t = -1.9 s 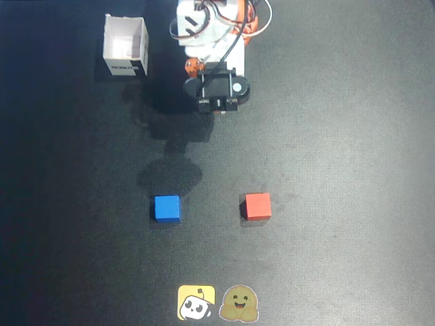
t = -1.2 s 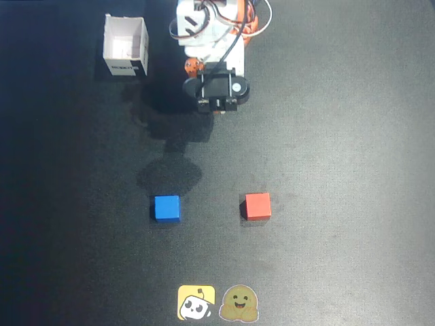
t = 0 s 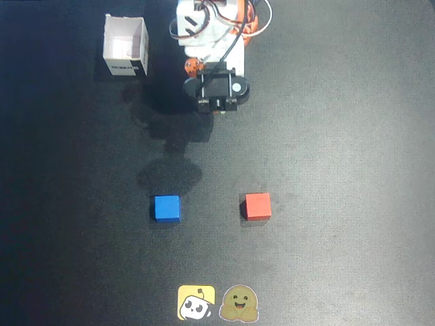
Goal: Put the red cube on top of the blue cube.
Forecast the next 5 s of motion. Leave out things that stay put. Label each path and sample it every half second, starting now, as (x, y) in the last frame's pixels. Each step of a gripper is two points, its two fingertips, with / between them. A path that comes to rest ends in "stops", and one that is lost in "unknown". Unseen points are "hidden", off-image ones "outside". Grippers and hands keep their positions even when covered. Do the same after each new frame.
red cube: (258, 206) (258, 206) (258, 206) (258, 206) (258, 206) (258, 206) (259, 206) (251, 204) (210, 189) (176, 178) (159, 176)
gripper: (213, 117)/(213, 117) (215, 125)/(215, 117) (230, 152)/(229, 127) (259, 189)/(257, 158) (272, 216)/(269, 184) (274, 223)/(272, 191) (274, 223)/(273, 207) (271, 220)/(271, 204) (225, 211)/(229, 194) (174, 196)/(182, 180) (163, 193)/(170, 177)

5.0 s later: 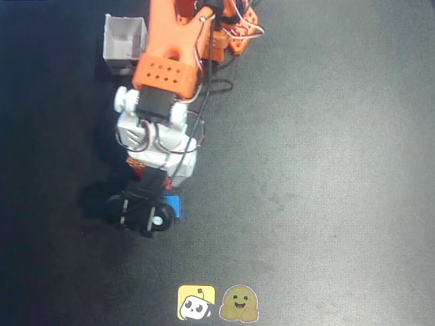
red cube: (159, 176) (163, 168) (152, 191) (157, 195) (162, 200) (165, 202) stops
gripper: (163, 193)/(170, 177) (166, 183)/(174, 167) (156, 212)/(164, 197) (159, 222)/(166, 207) (168, 225)/(175, 210) (169, 223)/(177, 208) (170, 223)/(179, 203) (168, 224)/(181, 197) (176, 210)/(177, 209) (199, 170)/(199, 170) (216, 139)/(216, 139)

